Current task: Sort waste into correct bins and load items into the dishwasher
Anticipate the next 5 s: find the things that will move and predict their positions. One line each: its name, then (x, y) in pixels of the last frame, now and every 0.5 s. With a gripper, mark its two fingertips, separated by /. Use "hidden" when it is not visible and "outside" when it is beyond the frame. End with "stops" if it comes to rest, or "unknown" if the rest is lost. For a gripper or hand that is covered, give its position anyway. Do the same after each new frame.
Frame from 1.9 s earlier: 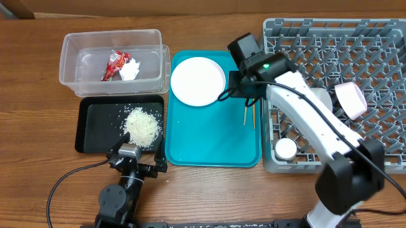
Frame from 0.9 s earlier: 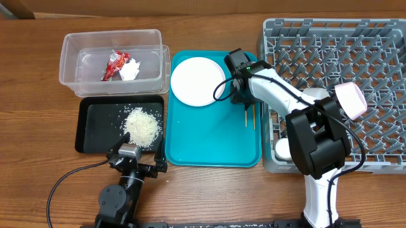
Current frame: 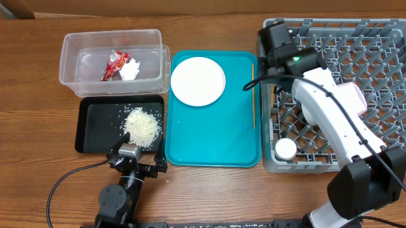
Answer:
wooden chopstick: (270, 76) (274, 91) stops
wooden chopstick: (254, 96) (254, 96) (254, 96) (254, 96) (254, 96) (252, 96) (246, 95) (241, 97) (247, 78) (269, 82) (278, 86)
robot's right gripper: (277, 71)/(277, 71) (274, 82)/(285, 80) (236, 82)/(247, 80) (247, 97)/(256, 95) (247, 98)/(256, 97) (250, 99)/(257, 98) (247, 99)/(255, 98) (240, 104)/(240, 104) (247, 91)/(247, 91) (287, 80)/(287, 80) (251, 91)/(268, 88)

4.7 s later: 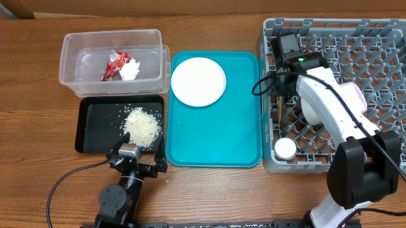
round pinkish-white plate: (198, 82) (198, 82) (198, 82) (206, 86) (248, 48) (307, 38) (306, 56) (302, 58) stops
robot's right gripper: (279, 89)/(289, 88) (229, 87)/(247, 87) (219, 94)/(232, 96) (233, 102)/(233, 102) (296, 52)/(296, 52) (348, 49)/(348, 49) (333, 55)/(333, 55) (302, 59)/(317, 58) (262, 78)/(289, 76) (271, 125)/(311, 112) (292, 114)/(339, 105)

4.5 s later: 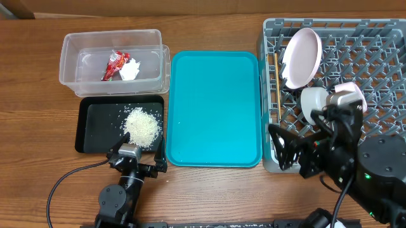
robot's right gripper: (271, 125)/(311, 112) (292, 114)/(339, 105) (337, 121)/(387, 124) (310, 135)/(349, 137) (300, 125)/(334, 127) stops

